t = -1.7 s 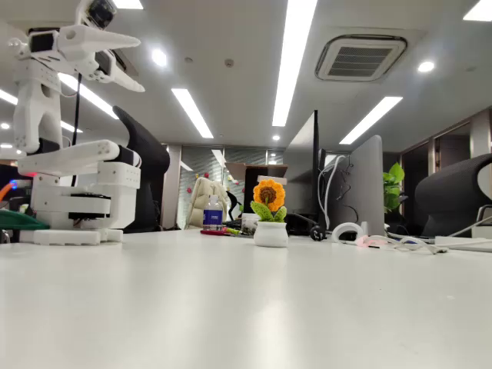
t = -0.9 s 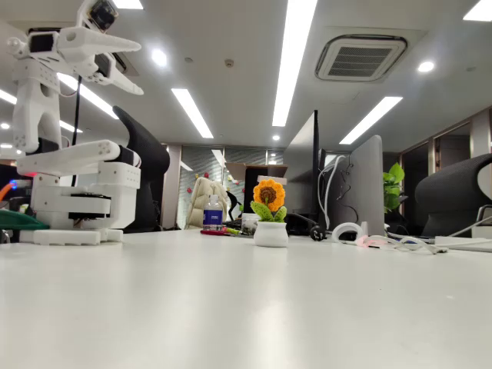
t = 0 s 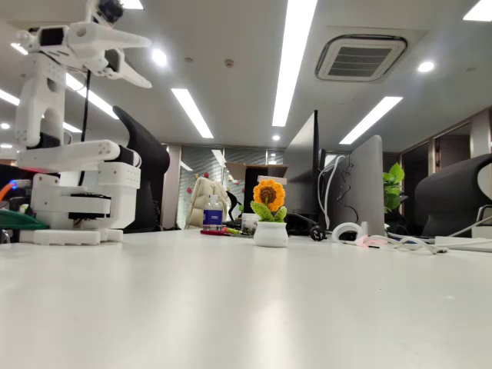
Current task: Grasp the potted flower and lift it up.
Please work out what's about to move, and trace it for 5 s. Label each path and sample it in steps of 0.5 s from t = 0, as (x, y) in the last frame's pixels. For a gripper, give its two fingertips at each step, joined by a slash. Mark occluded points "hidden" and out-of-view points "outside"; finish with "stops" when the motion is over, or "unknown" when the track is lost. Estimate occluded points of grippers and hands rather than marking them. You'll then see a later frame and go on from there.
gripper: (147, 47)/(170, 71) (186, 51)/(204, 68) (219, 89)/(233, 97) (237, 124)/(249, 123) (255, 149)/(267, 145) (258, 157)/(269, 152) (254, 173)/(270, 169) (259, 182)/(277, 179) (258, 184)/(276, 183) (259, 190)/(277, 189) (261, 194)/(278, 193)

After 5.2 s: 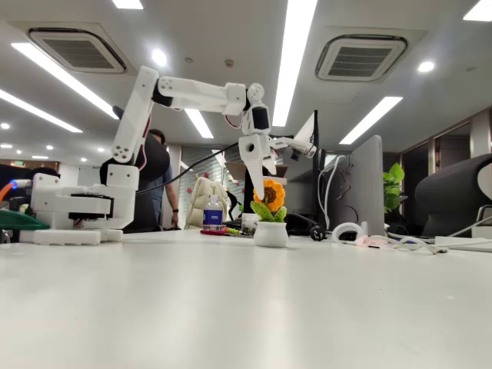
crocheted sunflower in white pot: (270, 214) (270, 214) (269, 214) (266, 212) (256, 167) (244, 111) (222, 82) (199, 60) (183, 45) (170, 29) (167, 29)
gripper: (261, 194)/(279, 194) (261, 194)/(278, 193) (262, 202)/(268, 201) (262, 200)/(262, 200) (260, 160)/(260, 160) (237, 100)/(237, 100) (200, 67)/(201, 67) (178, 57)/(179, 57) (165, 46)/(166, 47) (151, 32)/(152, 33) (150, 33)/(150, 34)

